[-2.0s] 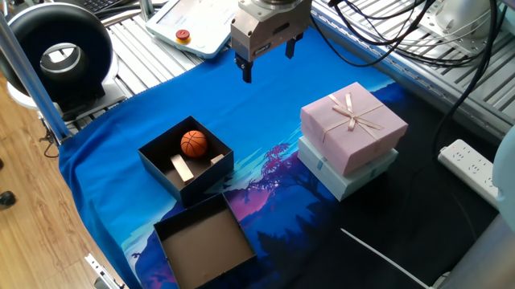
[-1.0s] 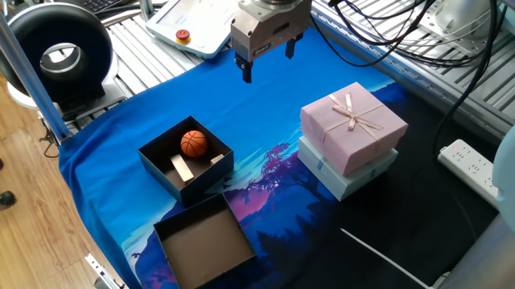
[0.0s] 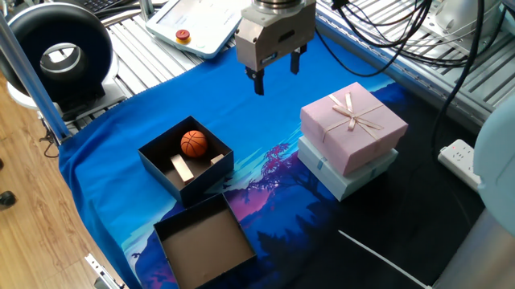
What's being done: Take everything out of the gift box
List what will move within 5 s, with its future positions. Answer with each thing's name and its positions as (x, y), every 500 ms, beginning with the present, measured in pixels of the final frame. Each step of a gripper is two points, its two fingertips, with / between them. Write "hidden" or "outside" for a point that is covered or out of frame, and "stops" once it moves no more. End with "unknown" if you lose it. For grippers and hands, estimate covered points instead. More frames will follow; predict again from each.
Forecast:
gripper: (279, 84)/(281, 83) (272, 90)/(275, 88) (260, 95)/(263, 94) (257, 95)/(259, 93) (255, 102)/(257, 100) (257, 113)/(260, 111) (266, 114)/(268, 112) (282, 112)/(285, 110) (287, 114)/(290, 112) (290, 117)/(293, 115) (310, 118)/(312, 116)

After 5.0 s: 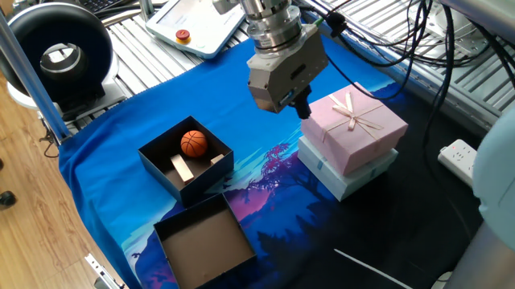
gripper: (308, 118)/(310, 116) (309, 118)/(311, 116) (269, 117)/(272, 115) (200, 133)/(209, 128) (172, 147)/(189, 139) (161, 146)/(193, 128) (165, 145)/(198, 126) (168, 150)/(200, 131) (170, 151)/(201, 132) (175, 149)/(199, 135) (182, 145)/(192, 139)

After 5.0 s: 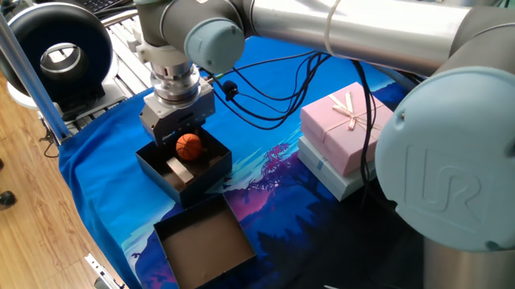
small orange basketball: (189, 147) (188, 146) (188, 144) (205, 132) (223, 119) (237, 108) (242, 115) stops
gripper: (181, 145)/(192, 139) (185, 143)/(193, 138) (186, 140)/(188, 139) (196, 128)/(199, 126) (218, 111)/(221, 109) (236, 105)/(238, 103) (241, 112)/(243, 110) (241, 115)/(243, 113) (241, 115)/(243, 114) (238, 117)/(244, 112) (232, 121)/(247, 106)

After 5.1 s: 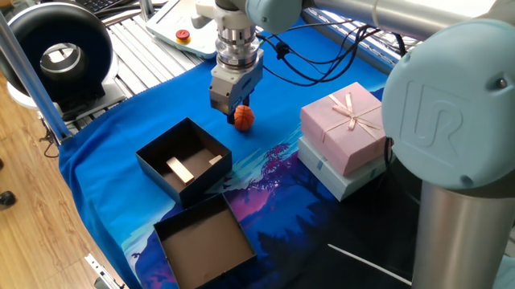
gripper: (232, 122)/(247, 106) (232, 122)/(246, 106) (227, 111)/(241, 93) (211, 115)/(224, 103) (194, 147)/(211, 136) (192, 166)/(209, 154) (198, 166)/(214, 154) (196, 167)/(212, 156) (197, 170)/(213, 159) (198, 173)/(214, 162) (198, 174)/(214, 163)

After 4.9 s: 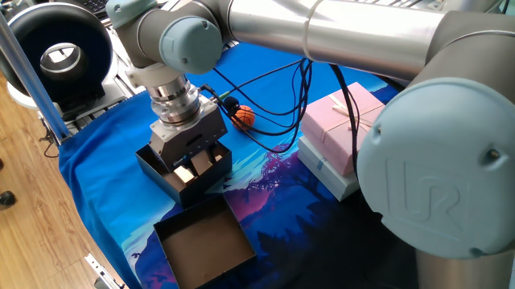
gripper: (199, 174)/(215, 163) (191, 176)/(208, 166) (190, 174)/(207, 163) (195, 169)/(212, 158) (194, 174)/(210, 163) (192, 174)/(209, 164) (198, 170)/(215, 160) (200, 173)/(216, 163) (195, 176)/(212, 166) (188, 182)/(205, 172) (182, 179)/(201, 170)

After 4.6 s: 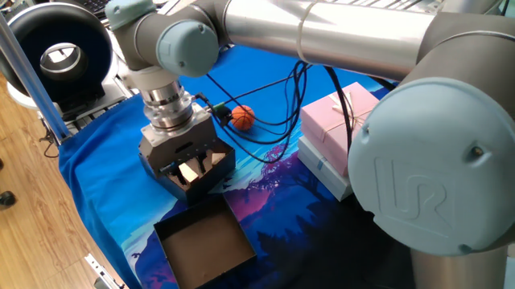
gripper: (188, 181)/(206, 172) (182, 180)/(201, 170) (193, 164)/(210, 154) (194, 163)/(217, 148) (195, 164)/(219, 147) (185, 168)/(210, 153) (191, 164)/(207, 153) (200, 160)/(216, 149) (202, 162)/(218, 151) (197, 169)/(214, 158) (196, 169)/(212, 158)

